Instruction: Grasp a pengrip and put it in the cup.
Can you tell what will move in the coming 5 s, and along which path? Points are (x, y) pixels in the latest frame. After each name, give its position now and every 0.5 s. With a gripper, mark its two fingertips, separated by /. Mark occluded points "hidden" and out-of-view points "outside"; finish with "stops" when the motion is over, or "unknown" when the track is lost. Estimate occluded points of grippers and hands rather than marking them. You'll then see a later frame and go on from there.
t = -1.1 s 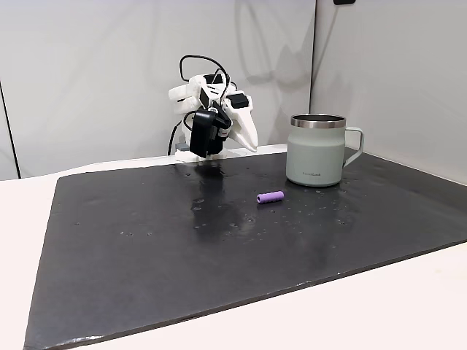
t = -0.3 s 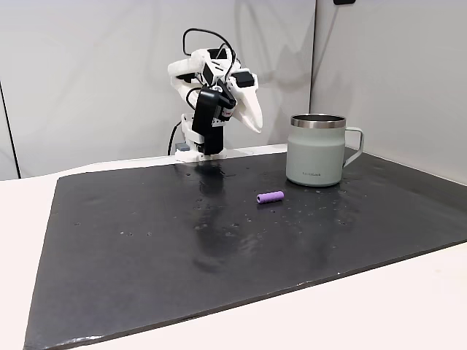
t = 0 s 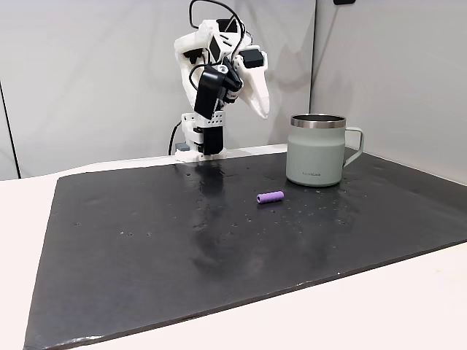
purple pen grip: (270, 197) (270, 197) (270, 197) (270, 197) (270, 197) (271, 189) (272, 173) (273, 158) (261, 88) (276, 79) (298, 87)
white robot gripper: (263, 118)/(266, 117) (270, 122)/(288, 110) (269, 145)/(295, 138) (265, 173)/(289, 177) (264, 194)/(281, 202) (263, 191)/(276, 198) (263, 175)/(273, 180) (263, 160)/(270, 162) (251, 89)/(257, 89) (266, 77)/(276, 74) (289, 79)/(302, 73)

